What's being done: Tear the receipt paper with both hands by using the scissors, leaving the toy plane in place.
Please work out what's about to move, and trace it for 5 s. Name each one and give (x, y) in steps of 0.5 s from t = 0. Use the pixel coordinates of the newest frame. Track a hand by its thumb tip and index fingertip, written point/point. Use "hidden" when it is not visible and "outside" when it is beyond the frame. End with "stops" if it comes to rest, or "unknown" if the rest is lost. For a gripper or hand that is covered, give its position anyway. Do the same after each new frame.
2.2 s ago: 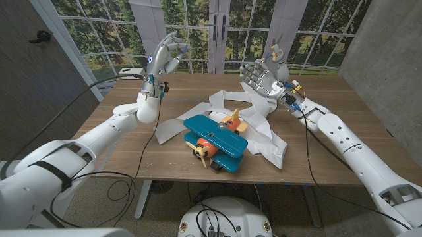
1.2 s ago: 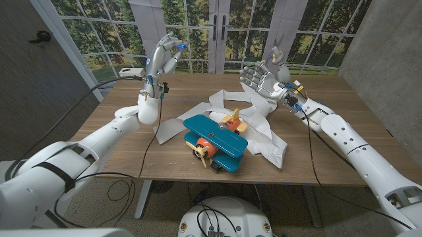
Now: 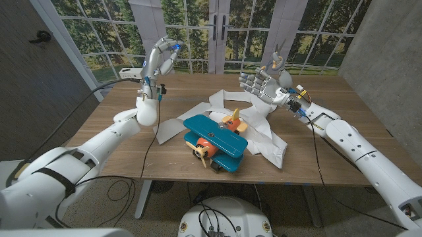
left: (179, 48)/(181, 43) (179, 48)/(180, 42) (180, 52)/(178, 43) (181, 57)/(177, 45) (185, 62)/(180, 49) (191, 70)/(188, 54) (196, 79)/(197, 59) (198, 86)/(203, 66) (198, 91)/(206, 73) (197, 96)/(207, 80) (198, 100)/(209, 85)

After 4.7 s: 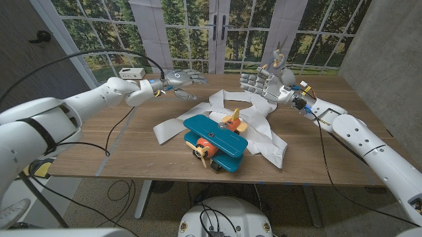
left: (196, 98)/(208, 83) (198, 102)/(210, 87) (199, 104)/(210, 92) (200, 106)/(212, 94) (202, 107)/(214, 95) (205, 107)/(217, 98) (207, 108)/(219, 98) (209, 108)/(220, 99) (209, 108)/(220, 100) (210, 107)/(218, 102) (210, 106)/(216, 103)

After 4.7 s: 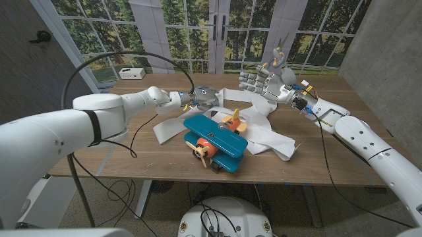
left: (210, 107)/(218, 103) (210, 106)/(216, 102) (209, 103)/(213, 100) (207, 100)/(211, 96) (205, 95)/(209, 91) (203, 90)/(207, 85) (204, 85)/(209, 81) (208, 81)/(214, 78) (210, 79)/(216, 74) (213, 77)/(218, 70) (214, 76)/(219, 69)

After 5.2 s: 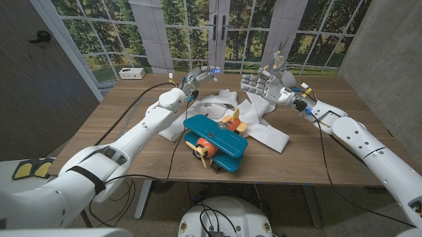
left: (214, 76)/(220, 69) (215, 78)/(221, 73) (214, 79)/(220, 76) (214, 81)/(220, 78) (215, 86)/(221, 82) (216, 93)/(222, 87) (218, 100)/(224, 91) (220, 104)/(226, 95) (221, 108)/(226, 101) (220, 108)/(225, 104) (219, 105)/(224, 101)

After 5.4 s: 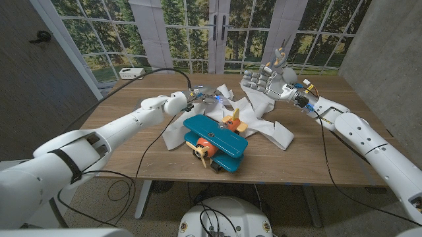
white receipt paper strip: (233, 117) (231, 112) (229, 107) (226, 102) (225, 98) stops
grey and orange scissors: (278, 54) (276, 55) (273, 56) (271, 57) (267, 59) (262, 63) (254, 68) (248, 72) (242, 75) (236, 77) (232, 75)
left: (218, 103)/(223, 99) (215, 93)/(219, 88) (211, 83)/(215, 77) (210, 75)/(213, 67) (211, 70)/(214, 63) (212, 68)/(216, 61) (214, 68)/(219, 60) (215, 67)/(220, 59) (216, 67)/(221, 59) (218, 67)/(223, 59) (220, 68)/(224, 59)
right: (278, 50)/(261, 66) (275, 52)/(259, 67) (273, 53)/(257, 68) (270, 55)/(254, 70) (267, 57)/(251, 73) (262, 59)/(247, 76) (256, 62)/(239, 80) (250, 65)/(231, 84) (244, 70)/(224, 90) (238, 71)/(220, 93) (234, 70)/(218, 92)

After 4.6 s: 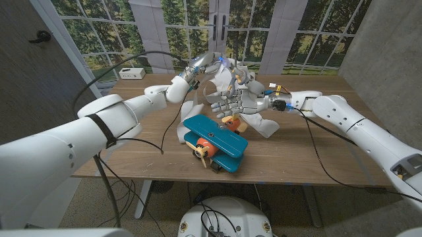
white receipt paper strip: (228, 97) (228, 97) (230, 97) (230, 97) (231, 97) (232, 97) (233, 98) (234, 98) stops
left: (218, 67)/(223, 59) (220, 68)/(225, 59) (221, 69)/(226, 60) (221, 70)/(226, 61) (220, 71)/(225, 61) (219, 72)/(225, 61) stops

